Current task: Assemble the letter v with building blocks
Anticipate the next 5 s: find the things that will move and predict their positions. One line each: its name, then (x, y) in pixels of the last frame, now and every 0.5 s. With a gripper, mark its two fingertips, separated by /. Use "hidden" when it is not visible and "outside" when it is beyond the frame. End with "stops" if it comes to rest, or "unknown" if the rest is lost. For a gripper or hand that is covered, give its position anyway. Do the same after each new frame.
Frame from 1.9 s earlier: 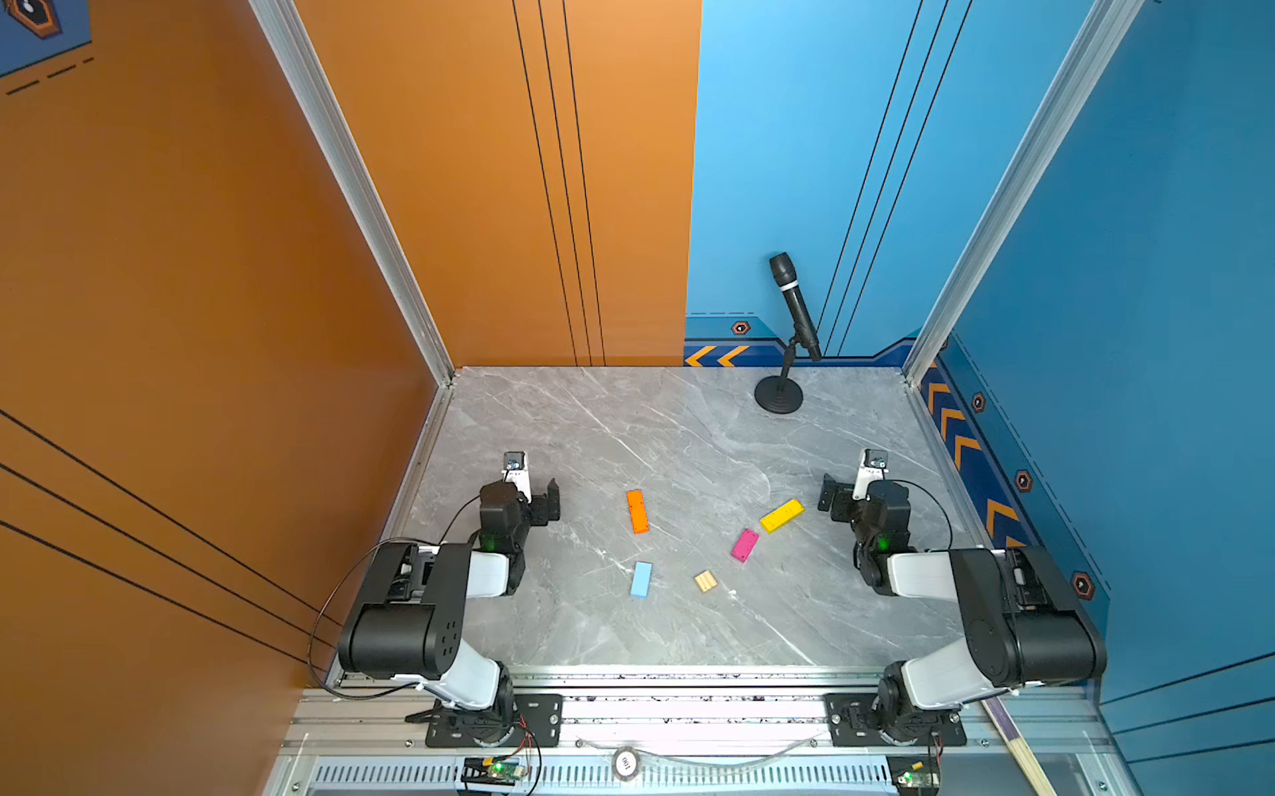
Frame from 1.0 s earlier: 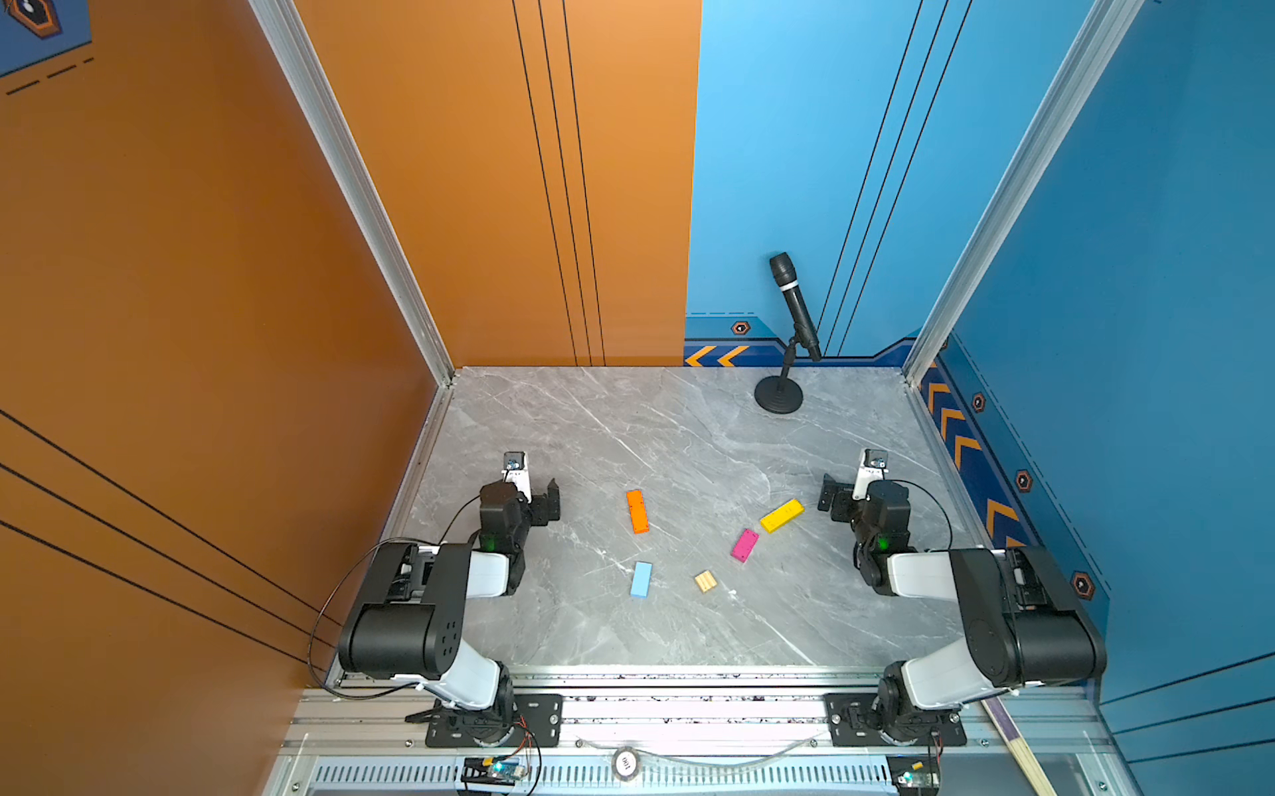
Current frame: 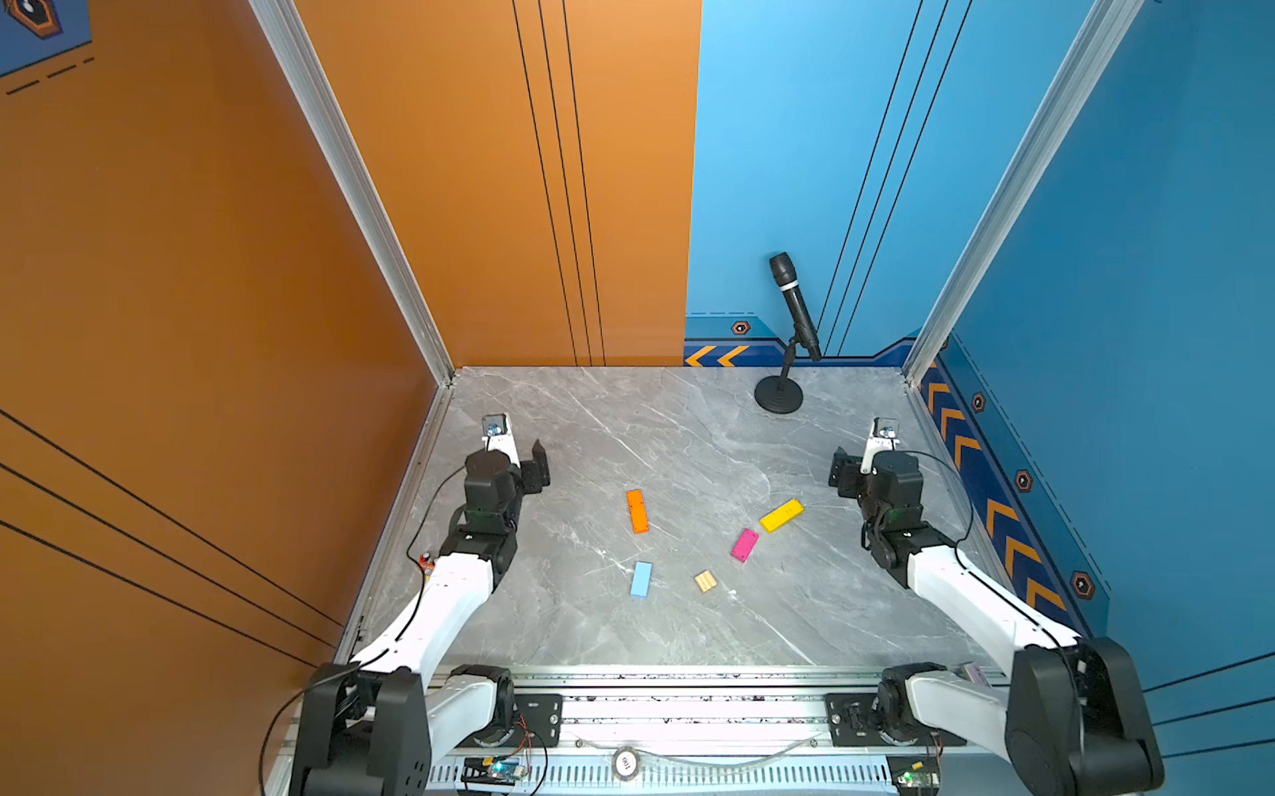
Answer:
robot's left gripper: (495, 448)/(538, 444) (574, 488)/(612, 490) (615, 505)/(646, 506) (621, 510)/(647, 507) (620, 508)/(646, 502) (621, 510)/(645, 505) (621, 512)/(642, 506) (623, 509)/(635, 505) (622, 496)/(634, 491) (619, 485)/(632, 479) (612, 487)/(640, 474)
robot's right gripper: (839, 451)/(886, 455) (804, 444)/(851, 440) (783, 461)/(828, 456) (790, 465)/(836, 462) (796, 466)/(842, 465) (798, 470)/(844, 470) (806, 473)/(851, 476) stops

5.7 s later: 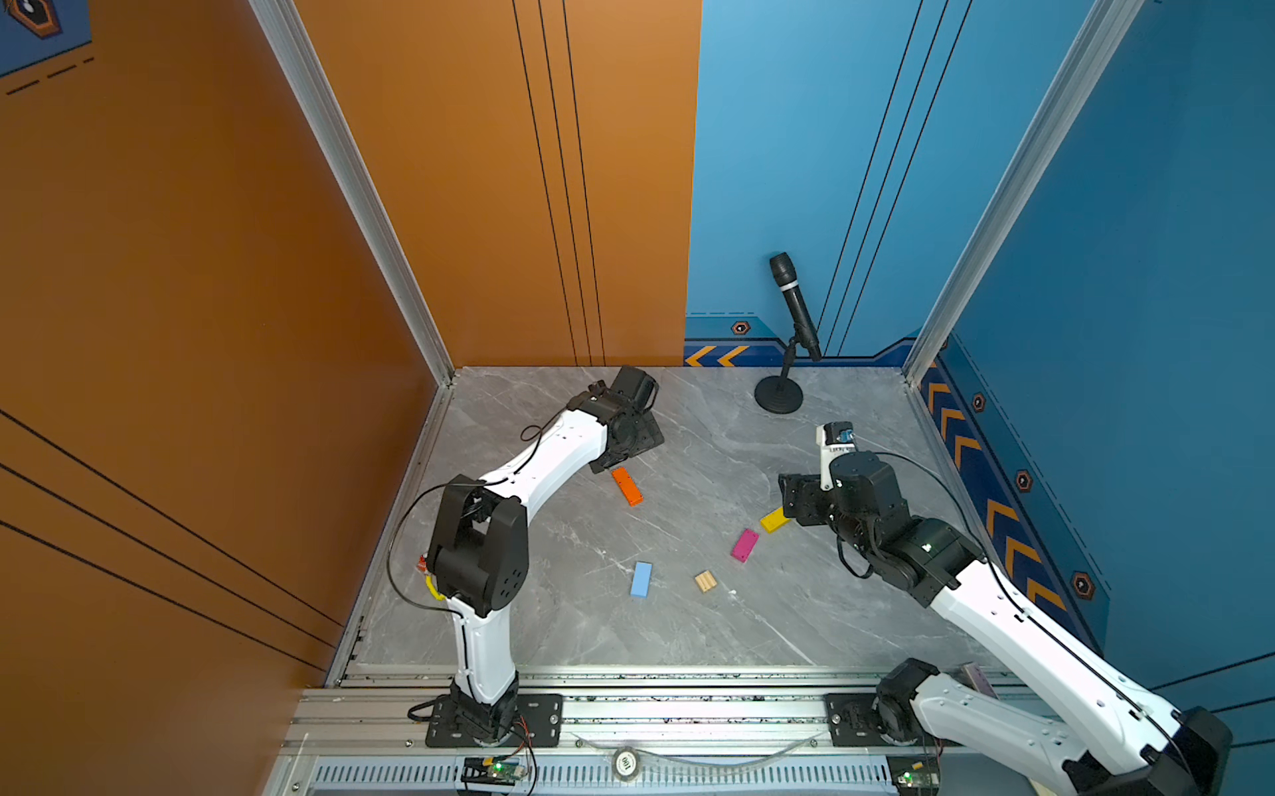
light blue block: (641, 579) (641, 579) hidden hidden hidden (642, 579) (645, 578) (649, 561) (654, 534) (650, 525) (647, 518)
robot's left gripper: (606, 457)/(648, 438) (560, 449)/(597, 429) (516, 480)/(555, 461) (502, 501)/(542, 482) (500, 504)/(541, 485) stops
robot's right gripper: (780, 478)/(823, 476) (670, 545)/(703, 524) (624, 592)/(654, 570) (625, 600)/(655, 580) (624, 581)/(655, 568) (631, 579)/(657, 570) (640, 580)/(653, 575) (639, 560)/(651, 554) (648, 531)/(659, 524) (641, 522)/(652, 516) (638, 516)/(648, 509)

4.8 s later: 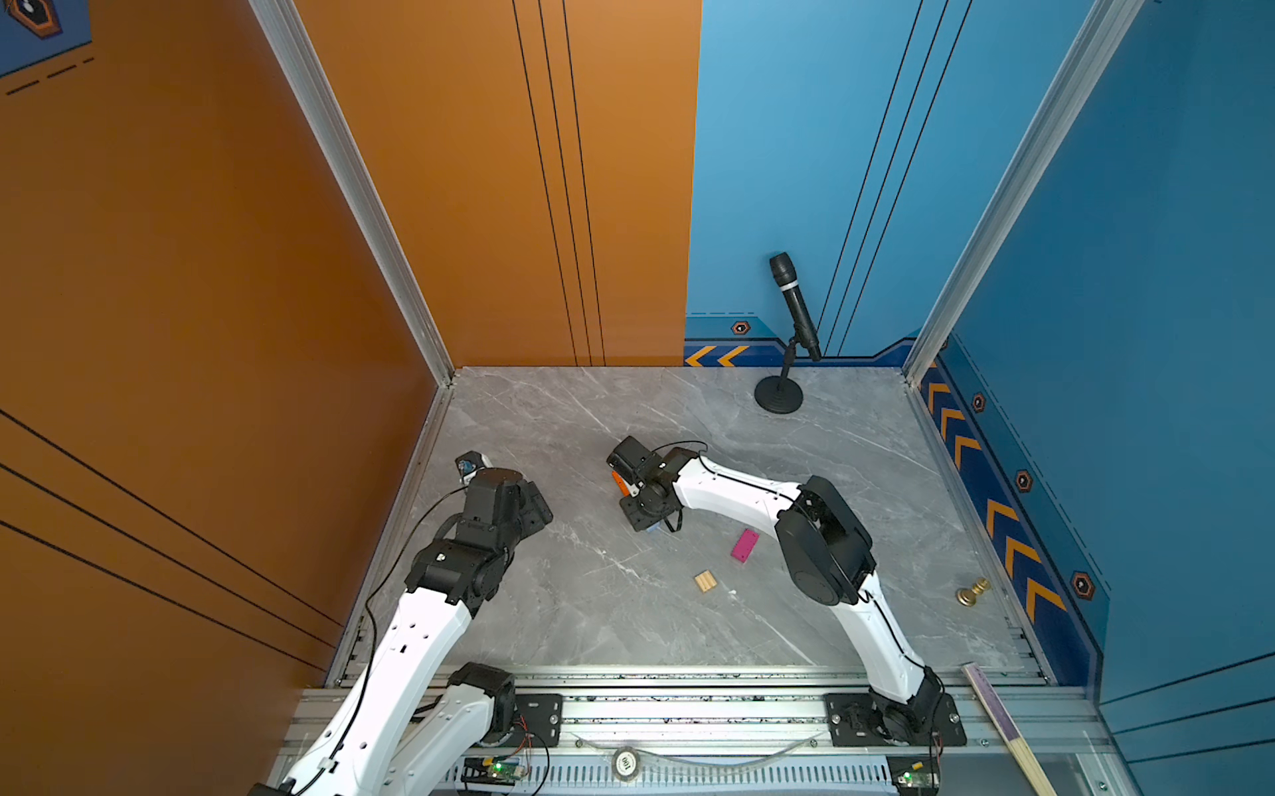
robot's left gripper: (497, 515)/(537, 494) (503, 514)/(541, 494) (504, 515)/(542, 494) (504, 517)/(542, 497) (504, 517)/(542, 497) (504, 517)/(542, 497) (504, 518)/(542, 497) (504, 518)/(542, 497) (509, 517)/(544, 498) (580, 517)/(601, 512) (666, 546)/(697, 554)
robot's right gripper: (638, 516)/(648, 510) (641, 519)/(651, 513) (639, 521)/(652, 513) (638, 518)/(650, 511) (637, 516)/(649, 509) (637, 514)/(649, 508) (630, 517)/(653, 504) (619, 515)/(658, 494) (621, 490)/(663, 470) (698, 493)/(699, 493) (747, 554)/(752, 554)

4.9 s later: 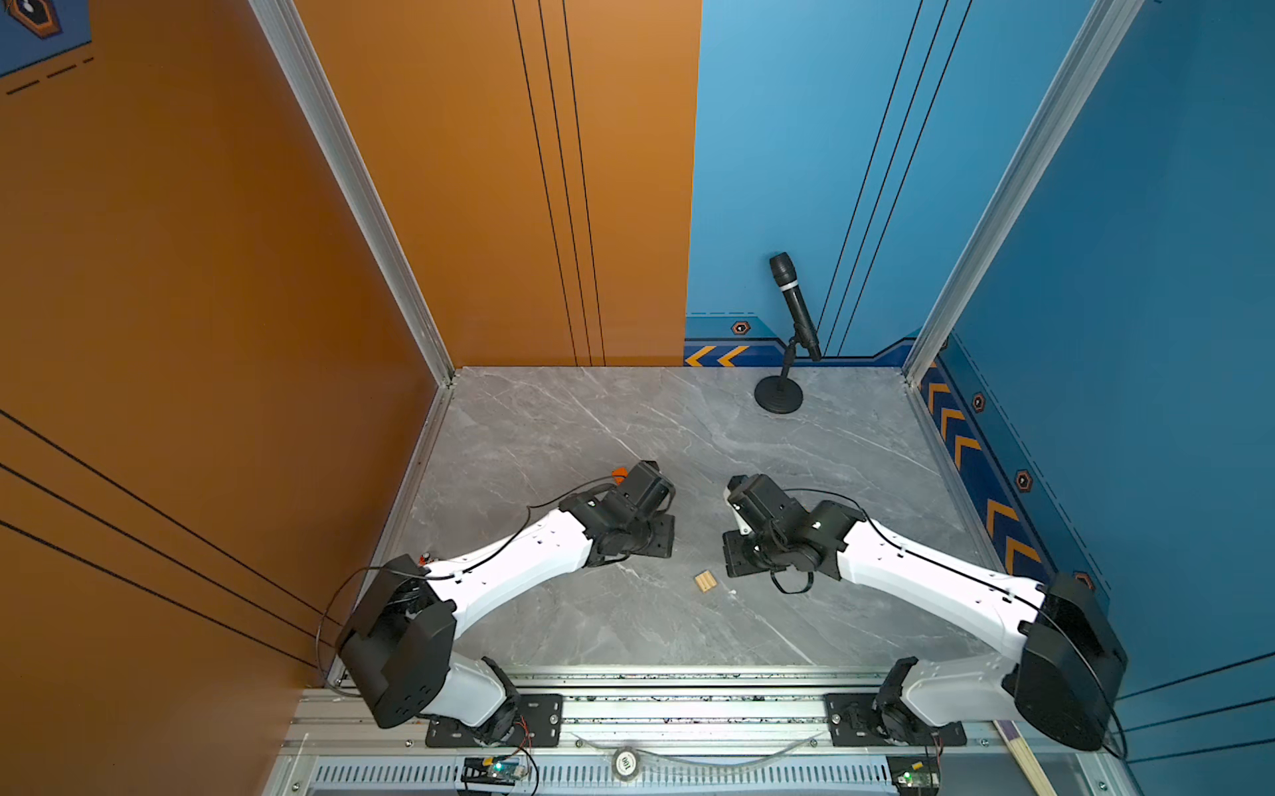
robot's left gripper: (645, 535)/(672, 538) (704, 563)/(735, 583) (692, 568)/(721, 596) (694, 572)/(711, 590) (691, 572)/(704, 586) (675, 554)/(687, 566) (660, 539)/(675, 554) (656, 522)/(679, 544) (615, 486)/(643, 495) (582, 500)/(610, 498) (582, 506)/(609, 503)
robot's right gripper: (727, 556)/(728, 556) (803, 527)/(810, 530) (798, 535)/(805, 538) (795, 535)/(803, 538) (792, 532)/(801, 536) (788, 533)/(797, 536) (783, 536)/(791, 539) (775, 530)/(786, 534) (697, 539)/(727, 534) (650, 559)/(684, 532) (662, 559)/(690, 534)

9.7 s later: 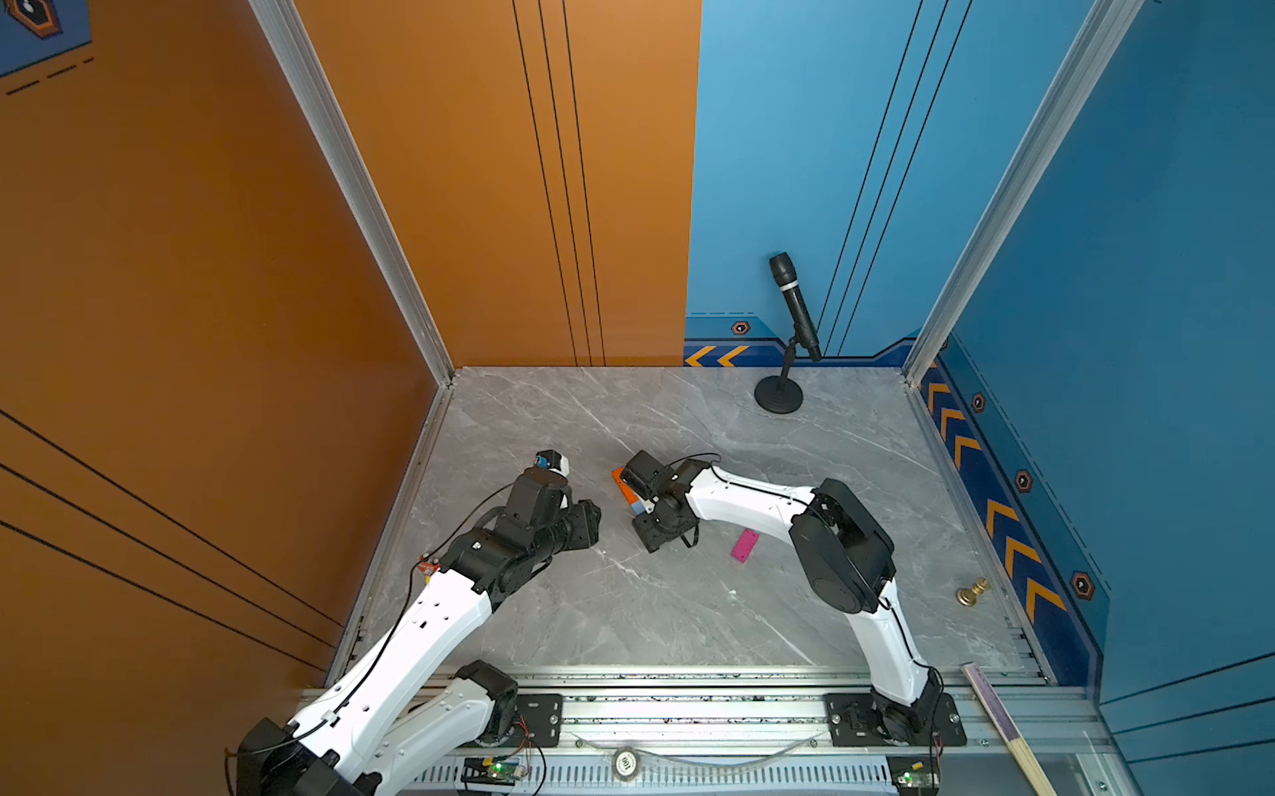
magenta block: (743, 543) (743, 543) (743, 543) (743, 543) hidden hidden (743, 543) (743, 543) hidden (696, 509) (687, 507)
robot's left gripper: (571, 517)/(599, 513) (570, 516)/(598, 512) (568, 509)/(596, 506) (665, 503)/(694, 511) (729, 540)/(755, 555) (734, 542)/(758, 559) (739, 539)/(756, 553) (739, 540)/(750, 549) (713, 515)/(724, 523) (693, 504)/(704, 512) (685, 505)/(695, 513)
robot's right gripper: (646, 541)/(672, 525) (639, 540)/(678, 517) (645, 481)/(690, 462) (747, 464)/(790, 466) (808, 466)/(846, 480) (823, 473)/(860, 490) (821, 478)/(857, 494) (820, 481)/(854, 498) (817, 481)/(849, 498) (802, 480)/(834, 496) (788, 482)/(821, 496)

